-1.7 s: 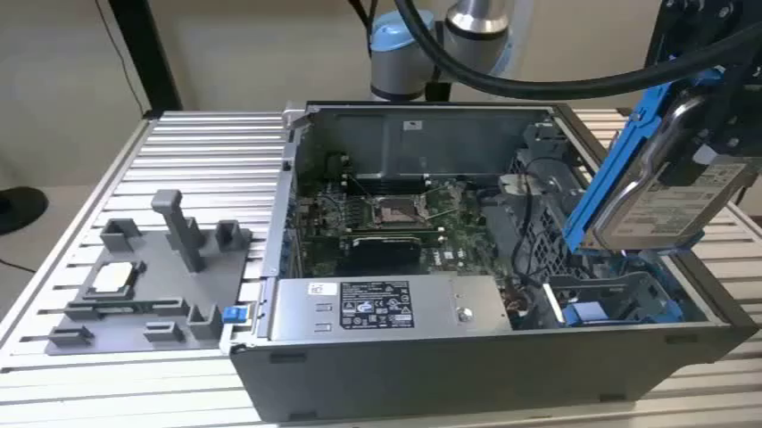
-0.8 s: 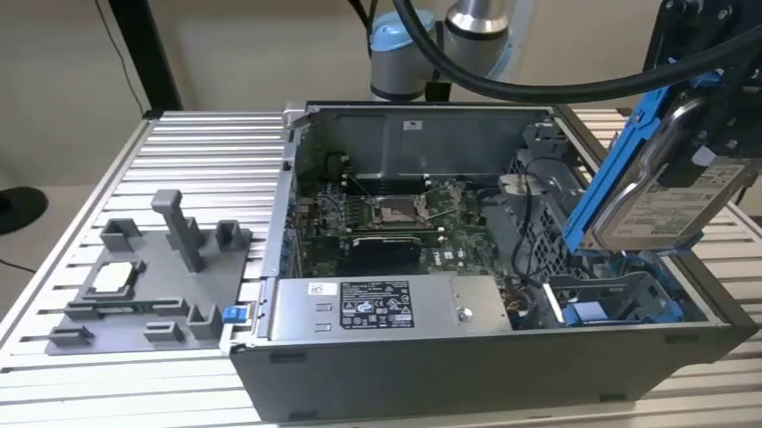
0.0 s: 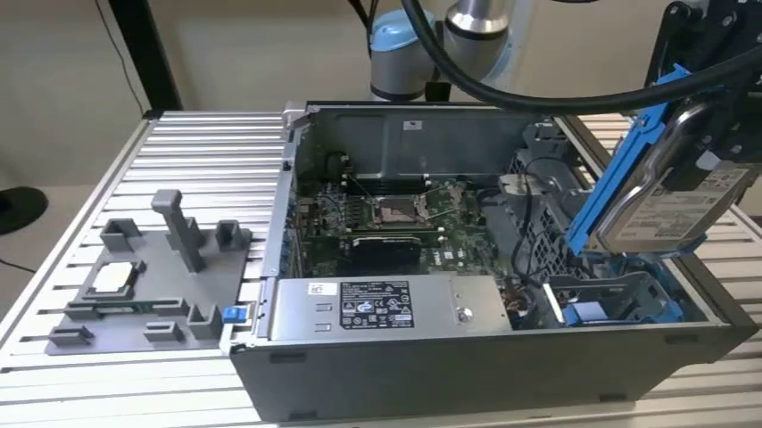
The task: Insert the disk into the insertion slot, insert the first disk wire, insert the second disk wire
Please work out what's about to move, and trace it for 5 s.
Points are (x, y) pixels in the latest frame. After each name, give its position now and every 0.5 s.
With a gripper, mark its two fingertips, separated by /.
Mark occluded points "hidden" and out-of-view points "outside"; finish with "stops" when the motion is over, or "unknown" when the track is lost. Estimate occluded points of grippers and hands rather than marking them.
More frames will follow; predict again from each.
hard disk in blue caddy: (673, 171) (669, 176) (665, 182) (661, 187) (656, 194) (653, 200) (649, 206) (645, 212) (641, 219) (637, 225) (633, 232)
gripper: (664, 174)/(664, 174) (666, 178)/(666, 178) (661, 186)/(661, 186) (658, 192)/(658, 192) (654, 198)/(654, 198) (651, 204)/(651, 204) (648, 210)/(648, 210) (645, 215)/(645, 215) (643, 220)/(643, 220) (641, 226)/(641, 226) (636, 233)/(636, 233)

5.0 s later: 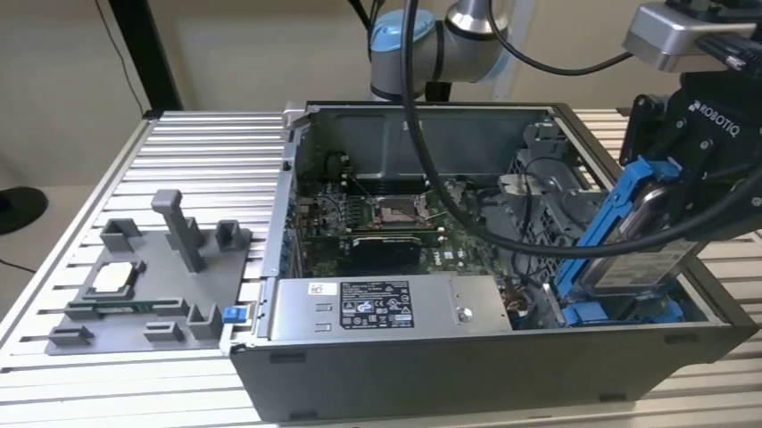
hard disk in blue caddy: (633, 232) (629, 239) (625, 246) (621, 253) (606, 284) (595, 306) stops
gripper: (636, 233)/(636, 233) (631, 240)/(631, 240) (626, 247)/(626, 247) (621, 253)/(621, 253) (620, 254)/(620, 254) (604, 211)/(658, 284) (603, 211)/(657, 283) (603, 210)/(657, 282) (604, 206)/(658, 277) (606, 203)/(659, 272) (607, 200)/(660, 268)

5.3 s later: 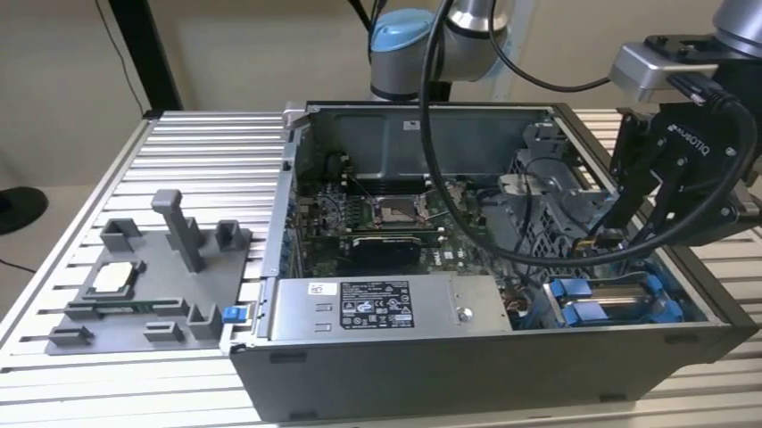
gripper: (606, 199)/(658, 265) (603, 197)/(653, 262) (600, 194)/(648, 258) (599, 196)/(647, 258) (598, 198)/(646, 261) (597, 200)/(643, 263) (596, 200)/(642, 263) (594, 200)/(640, 263) (594, 200)/(640, 263) (608, 238)/(608, 238) (608, 238)/(608, 238)

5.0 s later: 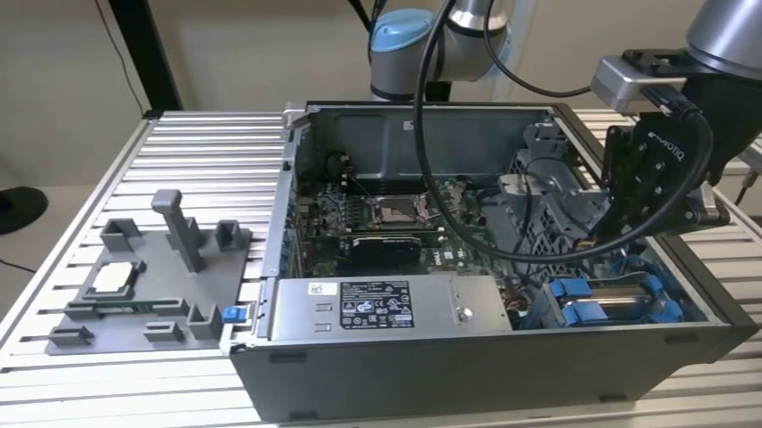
multicolored power wire with black connector: (594, 250) (594, 250) (596, 249) (603, 248) (610, 246) (610, 249) (611, 252) (612, 255) (612, 258) stops
gripper: (608, 238)/(608, 238) (608, 238)/(608, 238) (609, 238)/(609, 238) (617, 238)/(617, 238) (625, 239)/(625, 239) (628, 242)/(628, 242) (630, 246)/(630, 246) (632, 249)/(632, 249) (634, 254)/(634, 254) (635, 257)/(635, 257) (634, 260)/(634, 260)

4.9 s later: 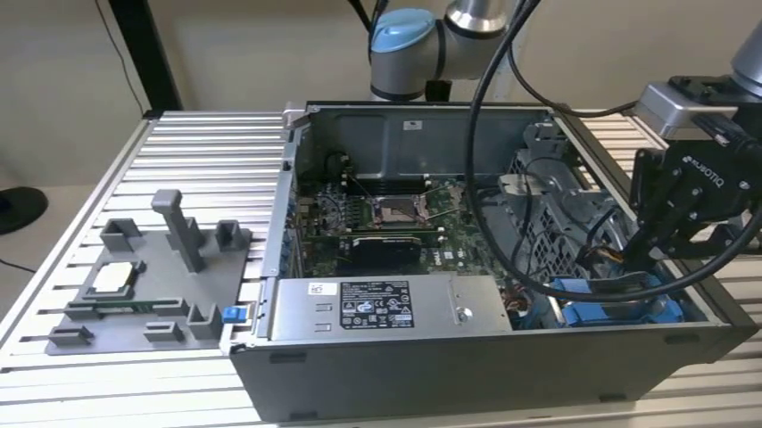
gripper: (634, 259)/(634, 259) (634, 263)/(634, 263) (633, 267)/(633, 267) (632, 270)/(632, 270) (631, 271)/(631, 271) (630, 272)/(630, 272) (628, 274)/(628, 274) (626, 277)/(626, 277) (625, 278)/(625, 278) (610, 239)/(659, 306) (613, 234)/(664, 301)

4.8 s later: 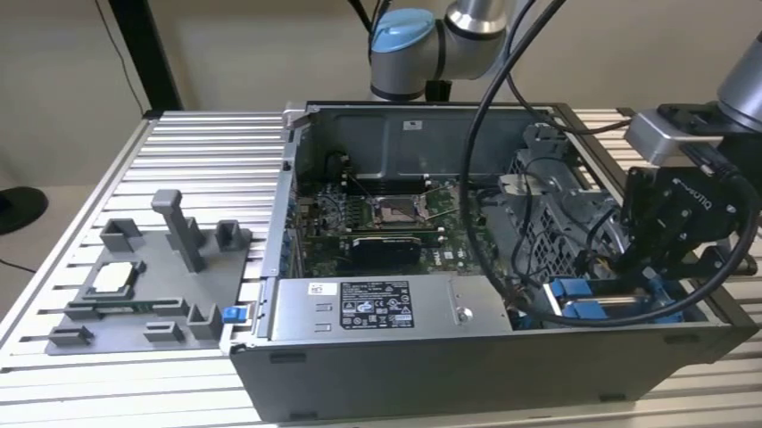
gripper: (612, 237)/(662, 303) (616, 230)/(667, 297) (620, 225)/(673, 292) (625, 217)/(680, 284) (627, 214)/(682, 282) (630, 214)/(686, 281) (640, 213)/(699, 280) (647, 212)/(706, 278) (640, 209)/(698, 273) (634, 203)/(689, 264) (634, 200)/(687, 261)

